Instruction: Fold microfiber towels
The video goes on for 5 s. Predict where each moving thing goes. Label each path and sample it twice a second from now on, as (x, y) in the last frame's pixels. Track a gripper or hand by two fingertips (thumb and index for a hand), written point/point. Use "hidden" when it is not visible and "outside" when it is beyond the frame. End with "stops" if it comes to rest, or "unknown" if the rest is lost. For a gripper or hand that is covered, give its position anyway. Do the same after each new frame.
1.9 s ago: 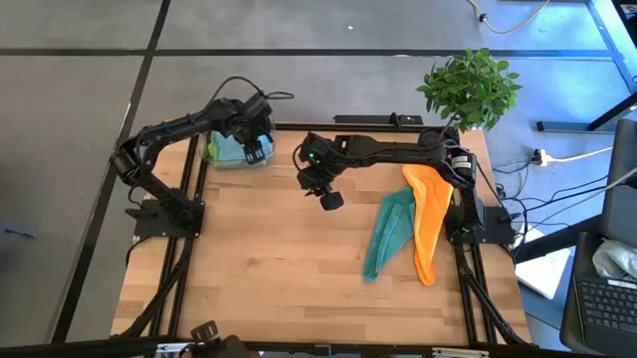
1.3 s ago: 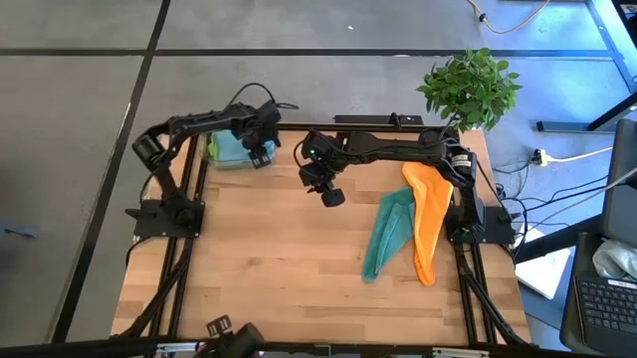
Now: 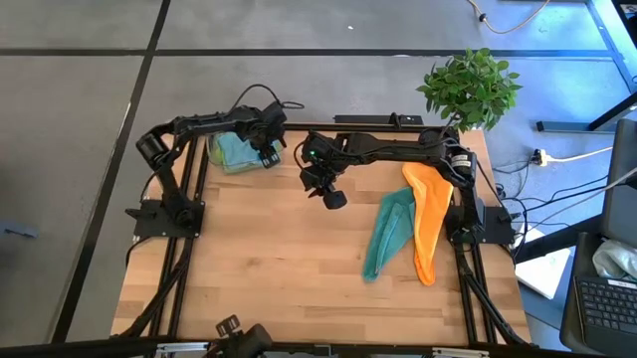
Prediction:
clear plastic container: (245, 147) (247, 148) (249, 150) (250, 151) (251, 152) (250, 152) (247, 150) (241, 147) (238, 151) (236, 158) (236, 160)
robot's left gripper: (264, 147)/(268, 155) (264, 136)/(268, 144) (246, 156)/(251, 163) (244, 162)/(249, 170) (239, 154)/(245, 162) (240, 172)/(247, 180) (228, 168)/(235, 175) (228, 159)/(235, 166) (228, 173)/(235, 180) (228, 183)/(236, 190) (231, 188)/(233, 190)
robot's right gripper: (310, 198)/(307, 192) (308, 201)/(305, 195) (311, 204)/(308, 198) (306, 210)/(302, 204) (305, 207)/(302, 201) (316, 216)/(312, 211) (316, 237)/(313, 232) (314, 250)/(310, 245) (322, 270)/(318, 264) (317, 260)/(313, 254) (317, 231)/(316, 225)

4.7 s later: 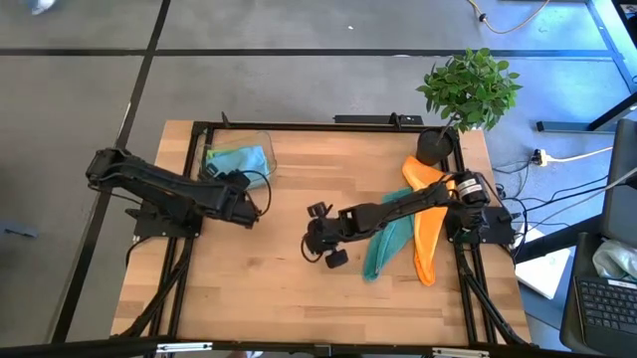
clear plastic container: (236, 160) (237, 160) (237, 157) (236, 153) (237, 149) stops
robot's left gripper: (230, 178)/(236, 184) (227, 197)/(228, 197) (218, 194)/(218, 194) (215, 178)/(215, 178) (214, 167)/(215, 167) (216, 169)/(216, 169) (223, 175)/(224, 175) (272, 186)/(272, 186) (290, 196)/(291, 200) (304, 224)/(304, 228) (330, 261)/(330, 265)
robot's right gripper: (314, 242)/(311, 236) (326, 220)/(325, 214) (341, 204)/(342, 197) (342, 206)/(344, 199) (341, 209)/(342, 202) (340, 212)/(341, 205) (339, 219)/(339, 212) (339, 235)/(337, 229) (381, 264)/(377, 258) (382, 281)/(377, 271) (373, 285)/(372, 280)

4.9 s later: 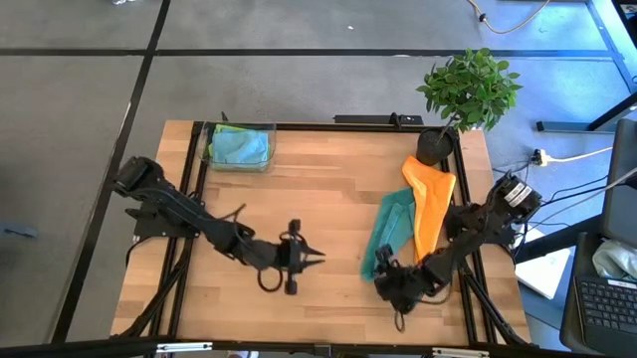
teal microfiber towel: (389, 231) (389, 231) (387, 230) (386, 229) (386, 228) (386, 226) (386, 224) (385, 222) (373, 224) (361, 226) (351, 229)
robot's left gripper: (325, 256)/(325, 260) (346, 269)/(345, 274) (356, 264)/(355, 270) (354, 266)/(353, 272) (355, 261)/(354, 267) (355, 261)/(354, 267) (358, 254)/(357, 260) (359, 241)/(359, 247) (357, 239)/(357, 239) (336, 230)/(336, 230) (310, 243)/(310, 243)
robot's right gripper: (374, 279)/(371, 272) (370, 282)/(370, 282) (362, 272)/(362, 272) (357, 265)/(357, 265) (357, 266)/(357, 266) (356, 265)/(356, 265) (354, 260)/(354, 260) (353, 255)/(353, 255) (355, 244)/(356, 242) (359, 232)/(360, 230) (349, 245)/(349, 243)

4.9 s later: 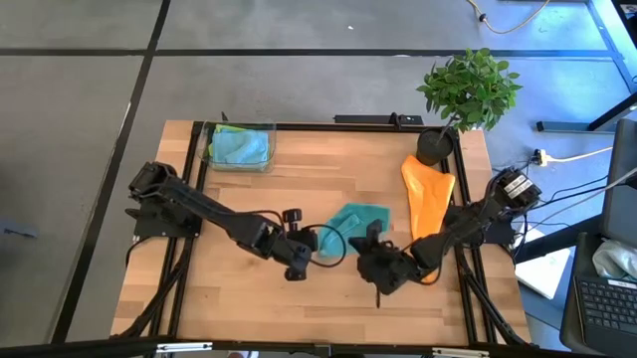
teal microfiber towel: (352, 228) (344, 232) (344, 232) (344, 230) (344, 229) (344, 228) (344, 228) (346, 229) (349, 236) (356, 252) (358, 253)
robot's left gripper: (313, 243)/(313, 243) (298, 242)/(298, 243) (301, 241)/(302, 242) (303, 241)/(303, 241) (303, 240)/(303, 240) (303, 241)/(303, 241) (303, 241)/(303, 241) (303, 241)/(303, 241) (303, 258)/(303, 265) (325, 245)/(326, 254) (320, 282)/(318, 291)
robot's right gripper: (350, 240)/(350, 238) (352, 229)/(351, 227) (358, 229)/(355, 221) (356, 224)/(353, 215) (356, 221)/(354, 217) (354, 216)/(354, 216) (354, 216)/(354, 216) (364, 220)/(364, 220) (379, 248)/(379, 247) (397, 287)/(397, 286) (402, 284)/(401, 283)

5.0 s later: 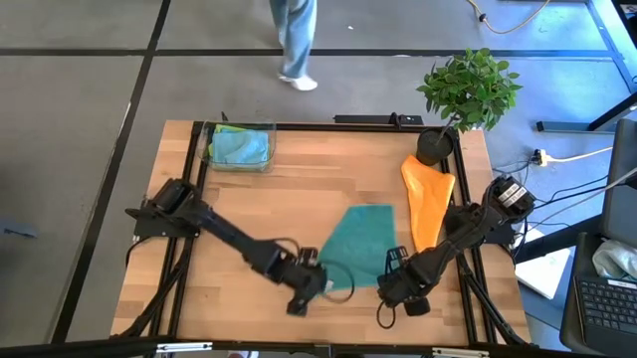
teal microfiber towel: (358, 253) (358, 253) (358, 253) (359, 250) (359, 245) (354, 238) (342, 230) (330, 218) (318, 202) (306, 185) (306, 188)
hand on the left: outside (316, 13)/(312, 18) (327, 6)/(324, 10) (331, 4)/(327, 9) (321, 10)/(318, 16) (311, 13)/(307, 19) (299, 10)/(295, 16) (293, 9)/(288, 15) outside outside outside
robot's left gripper: (320, 282)/(318, 291) (314, 294)/(309, 302) (315, 288)/(310, 294) (316, 285)/(312, 290) (313, 286)/(313, 286) (307, 253)/(307, 253) (291, 233)/(291, 233) (285, 237)/(285, 237) (272, 209)/(272, 209) (272, 189)/(272, 189) (262, 189)/(262, 189)
robot's right gripper: (402, 284)/(401, 283) (401, 285)/(400, 284) (400, 285)/(400, 284) (399, 286)/(399, 285) (398, 280)/(398, 279) (386, 251)/(386, 251) (373, 202)/(373, 202) (372, 193)/(372, 193) (364, 169)/(364, 168) (336, 157)/(336, 157) (359, 174)/(359, 174)

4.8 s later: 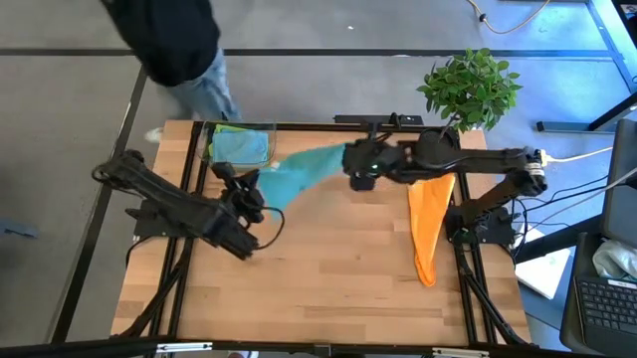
teal microfiber towel: (299, 175) (317, 208) (325, 235) (325, 242) (323, 238) (322, 235) (323, 234) (324, 232) stops
hand on the left: outside (36, 82)/(41, 93) (21, 130)/(21, 142) outside outside outside outside outside outside outside outside
hand on the right: outside (32, 58)/(37, 96) (15, 169)/(37, 198) (4, 259)/(21, 282) (9, 286)/(7, 306) (34, 254)/(43, 271) (59, 233)/(78, 235) (57, 221)/(39, 238) outside outside outside
robot's left gripper: (259, 171)/(259, 171) (279, 238)/(279, 238) (286, 279)/(286, 279) (287, 293)/(287, 293) (276, 255)/(276, 255) (278, 239)/(278, 239) (272, 236)/(272, 236) (274, 230)/(274, 230) (274, 226)/(275, 230) (277, 225)/(279, 230) (282, 223)/(285, 227)
robot's right gripper: (345, 144)/(345, 144) (376, 215)/(376, 215) (388, 253)/(388, 253) (390, 259)/(390, 258) (371, 221)/(371, 221) (367, 211)/(367, 211) (362, 205)/(362, 205) (364, 205)/(364, 205) (365, 200)/(365, 200) (366, 199)/(366, 195) (370, 183)/(371, 173)

